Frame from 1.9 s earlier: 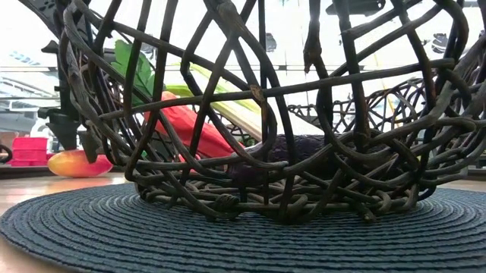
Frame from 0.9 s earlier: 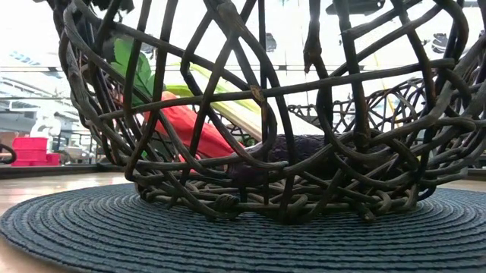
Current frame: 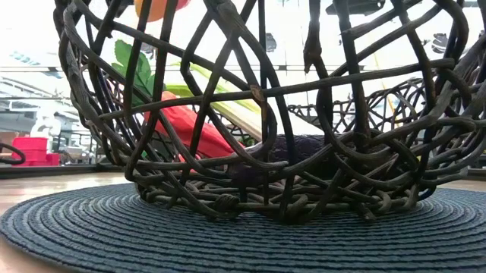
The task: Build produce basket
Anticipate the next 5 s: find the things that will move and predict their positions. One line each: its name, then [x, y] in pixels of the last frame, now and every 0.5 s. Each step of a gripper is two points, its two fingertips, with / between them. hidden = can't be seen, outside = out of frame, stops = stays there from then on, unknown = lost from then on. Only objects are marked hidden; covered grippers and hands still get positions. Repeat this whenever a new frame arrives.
red-yellow mango: [162, 2] [193, 4] [240, 14] [289, 50] [299, 119] [274, 130] [254, 138] stops
left gripper: [156, 2]/[138, 0] outside [232, 9]/[209, 11] [285, 30]/[254, 64] [291, 36]/[262, 89] outside outside outside outside outside outside
right gripper: [327, 11]/[357, 9] [327, 11]/[357, 9] [327, 11]/[357, 9] [327, 11]/[357, 9] [327, 11]/[357, 9] [347, 42]/[380, 42] [367, 77]/[403, 79] [388, 129]/[426, 131] [393, 150]/[426, 152] [392, 140]/[421, 143] [373, 99]/[402, 104]

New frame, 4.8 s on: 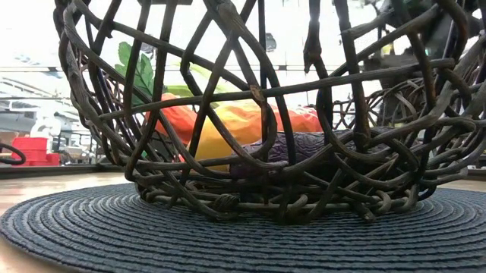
yellow-green pear: hidden [345, 52] [336, 14] hidden hidden hidden hidden hidden hidden hidden hidden
right gripper: [387, 121]/[416, 124] [352, 64]/[380, 75] [330, 6]/[358, 23] outside outside outside outside outside outside outside outside

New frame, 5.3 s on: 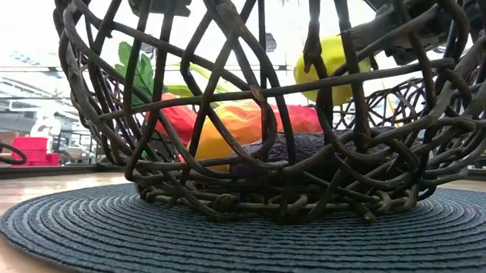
yellow-green pear: [332, 70] [338, 92] [363, 118] stops
green avocado: [158, 150] [158, 150] [158, 150] [158, 150] [158, 150] [158, 150] [158, 150] [158, 144] [159, 98] [164, 32] hidden
left gripper: [190, 14]/[141, 14] [194, 27]/[150, 24] [166, 52]/[133, 38] [158, 62]/[118, 53] [152, 95]/[110, 87] [161, 133]/[121, 133] [171, 149]/[136, 150] [170, 144]/[142, 146] [169, 96]/[142, 101] [173, 29]/[145, 35] outside
right gripper: [327, 52]/[345, 61] [330, 44]/[351, 59] [319, 55]/[349, 38] [329, 39]/[357, 30] [327, 31]/[353, 24] [322, 35]/[349, 24] [320, 35]/[348, 24] [320, 35]/[348, 24] [320, 34]/[348, 23] [319, 33]/[347, 22] [317, 25]/[345, 17]

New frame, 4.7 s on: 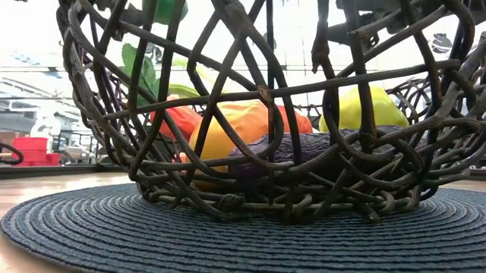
right gripper: [319, 33]/[346, 21] [317, 20]/[344, 14] [313, 17]/[342, 12] [310, 23]/[340, 17] [310, 24]/[340, 17] [310, 26]/[340, 19] [310, 20]/[339, 16] [308, 11]/[338, 12] [308, 5]/[338, 9] stops

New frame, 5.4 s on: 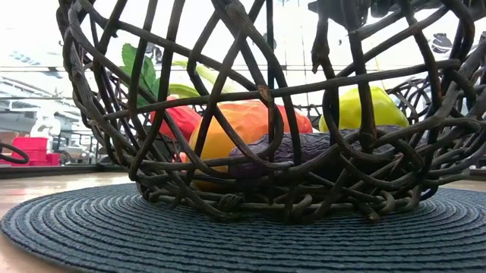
green avocado: hidden [213, 6] [194, 65] [174, 131] stops
left gripper: outside [257, 16]/[169, 12] [245, 34]/[160, 21] outside [166, 34]/[125, 23] [164, 37]/[122, 26] [163, 39]/[121, 28] [163, 40]/[121, 30] [162, 41]/[120, 31] [161, 41]/[120, 31] [163, 36]/[121, 26]
right gripper: [308, 6]/[338, 9] [309, 7]/[338, 10] [308, 10]/[338, 12] [309, 25]/[339, 22] [317, 54]/[348, 48] [345, 88]/[376, 86] [374, 128]/[408, 128] [382, 142]/[414, 142] [384, 149]/[414, 149] [385, 149]/[413, 150] [380, 117]/[405, 122]

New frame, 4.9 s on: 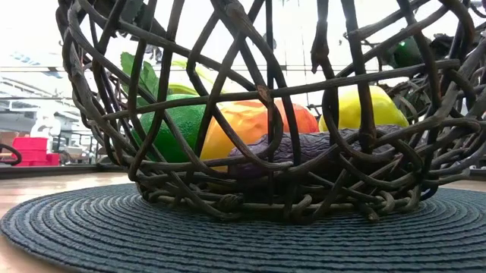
small orange fruit: hidden hidden [344, 41] [346, 30] [348, 23] [349, 22] [348, 17] [346, 13] [344, 15] stops
left gripper: [163, 38]/[121, 27] [162, 28]/[118, 20] [161, 19]/[115, 13] [168, 20]/[123, 16] [180, 29]/[134, 25] [182, 32]/[137, 28] stops
right gripper: [384, 125]/[410, 129] [367, 85]/[386, 93] [351, 46]/[362, 57] [350, 35]/[362, 35] [351, 34]/[364, 28] [351, 33]/[364, 27] [348, 33]/[362, 22] [344, 34]/[359, 15] [339, 41]/[356, 10] stops

